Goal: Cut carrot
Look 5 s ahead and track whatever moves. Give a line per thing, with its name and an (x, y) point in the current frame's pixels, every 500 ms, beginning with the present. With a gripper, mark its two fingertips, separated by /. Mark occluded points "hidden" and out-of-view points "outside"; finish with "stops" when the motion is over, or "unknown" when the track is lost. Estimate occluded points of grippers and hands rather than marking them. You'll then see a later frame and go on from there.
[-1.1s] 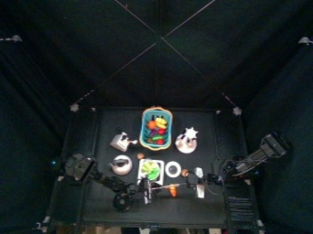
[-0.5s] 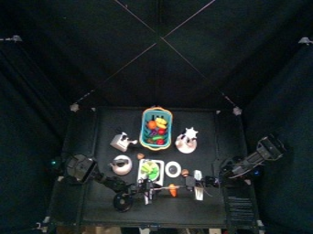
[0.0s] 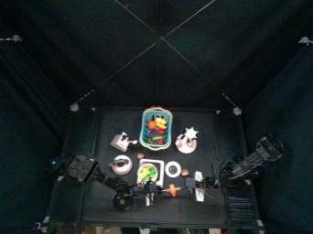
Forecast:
left gripper: (160, 190)/(160, 192) (161, 192)/(161, 193) (162, 191)/(162, 193) (162, 191)/(162, 192) (163, 190)/(163, 191) (163, 189)/(163, 191) (164, 189)/(164, 191) (166, 189)/(166, 191) stops

